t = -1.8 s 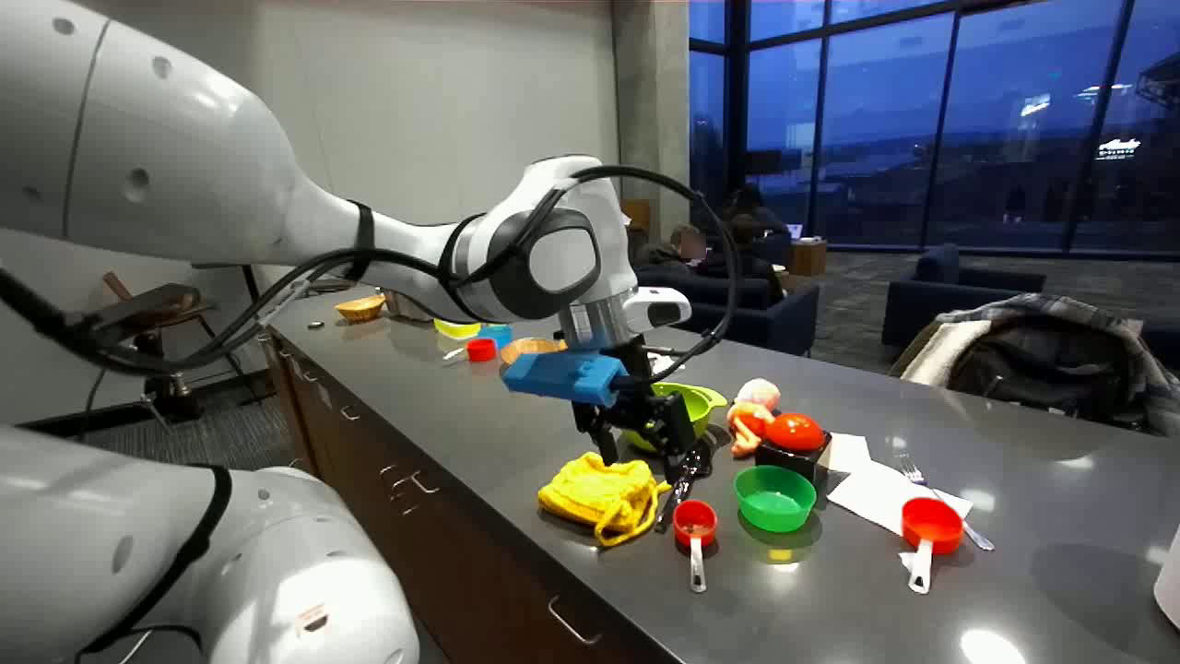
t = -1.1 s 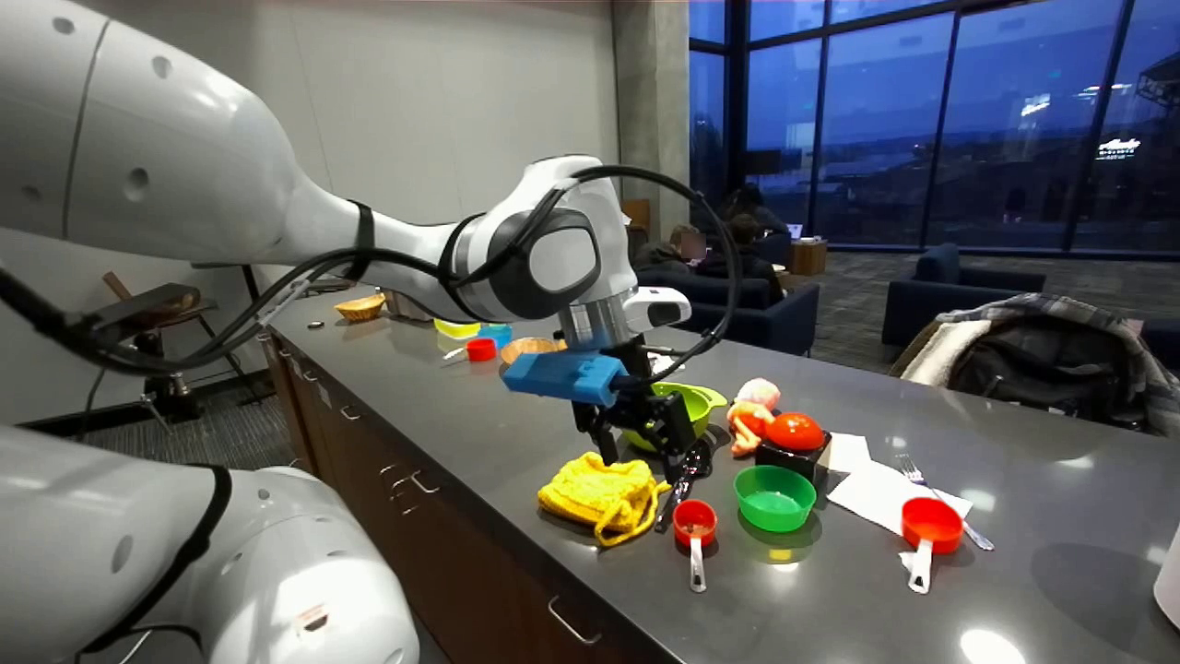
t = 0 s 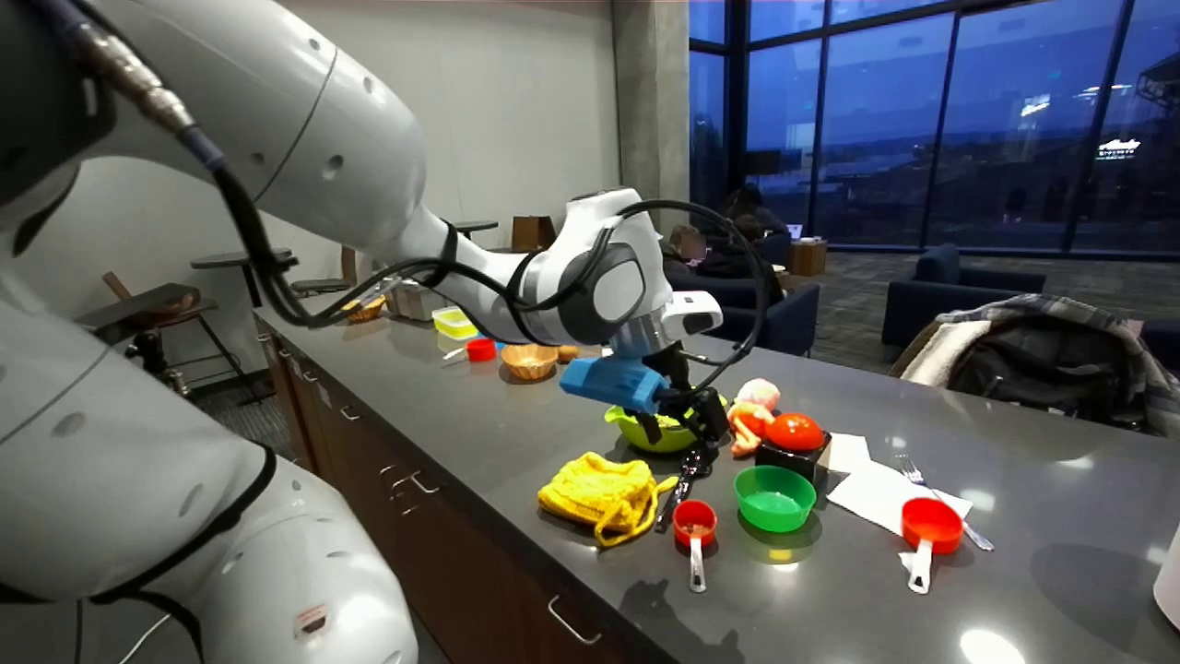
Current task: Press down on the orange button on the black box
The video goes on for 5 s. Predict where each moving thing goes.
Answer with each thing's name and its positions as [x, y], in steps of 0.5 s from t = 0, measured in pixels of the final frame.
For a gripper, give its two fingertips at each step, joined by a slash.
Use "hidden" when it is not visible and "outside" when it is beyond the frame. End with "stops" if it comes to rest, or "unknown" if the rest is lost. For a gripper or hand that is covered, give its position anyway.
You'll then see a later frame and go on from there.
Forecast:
gripper: [711, 460]/[658, 444] [756, 410]/[706, 397] [787, 337]/[741, 332] [788, 321]/[743, 318] [793, 331]/[747, 327] [796, 362]/[747, 356] [793, 362]/[738, 354] [762, 368]/[733, 358] [750, 370]/[750, 370] [763, 385]/[762, 385] [767, 404]/[766, 404]

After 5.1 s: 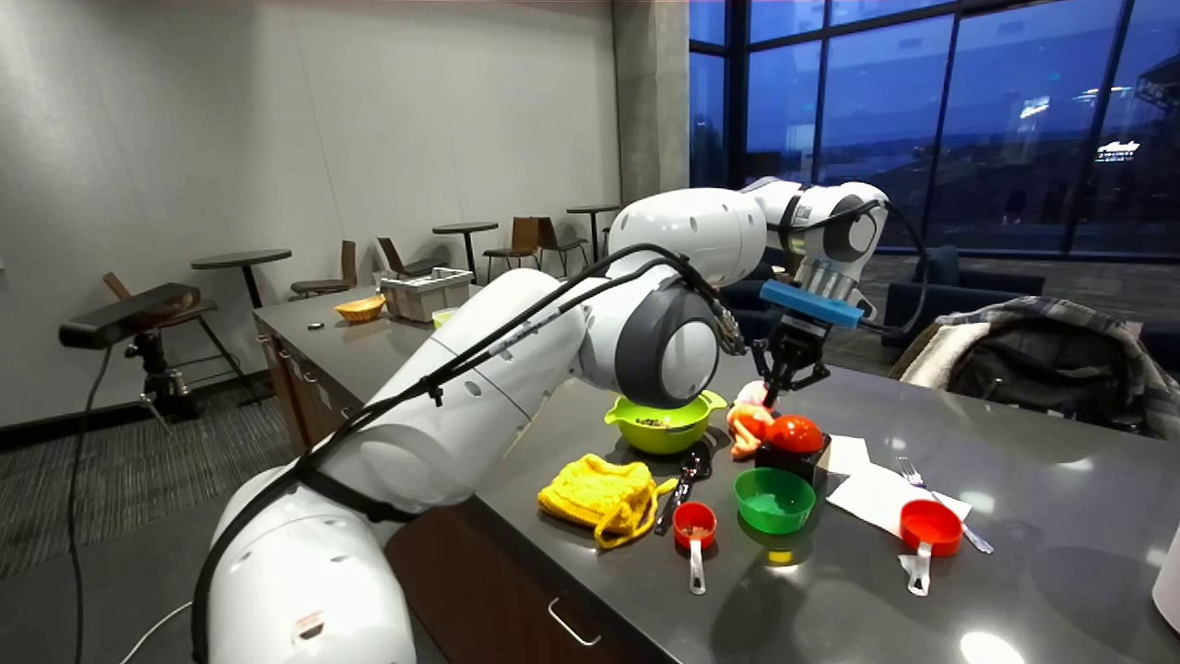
gripper: [767, 407]/[766, 406] [764, 427]/[764, 427] [767, 425]/[767, 425] [776, 403]/[775, 403] [785, 409]/[784, 408] [789, 418]/[789, 417] [790, 419]/[789, 419] [789, 421]/[789, 421] [786, 430]/[785, 429] [787, 429]/[786, 428] [796, 415]/[796, 415]

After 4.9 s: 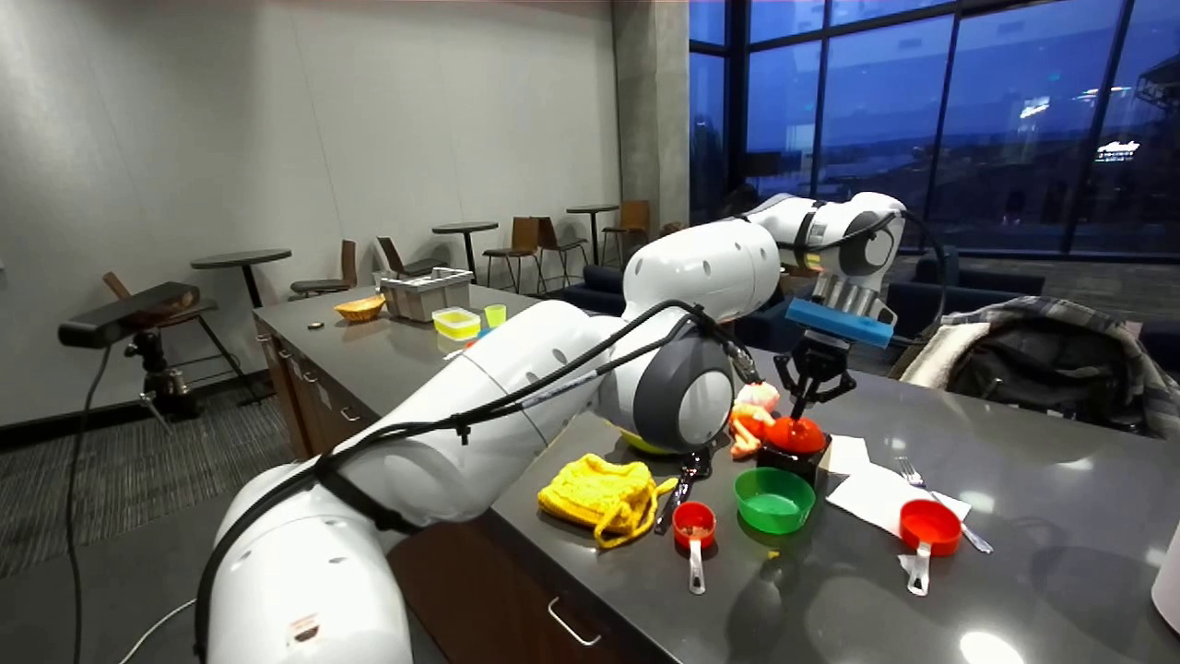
gripper: [795, 419]/[794, 418] [806, 396]/[805, 396] [810, 363]/[807, 362] [829, 345]/[800, 337] [832, 348]/[785, 335] [826, 351]/[779, 339] [823, 353]/[776, 341] [762, 348]/[718, 333] [723, 326]/[683, 314] [703, 329]/[673, 319] [695, 358]/[673, 353]

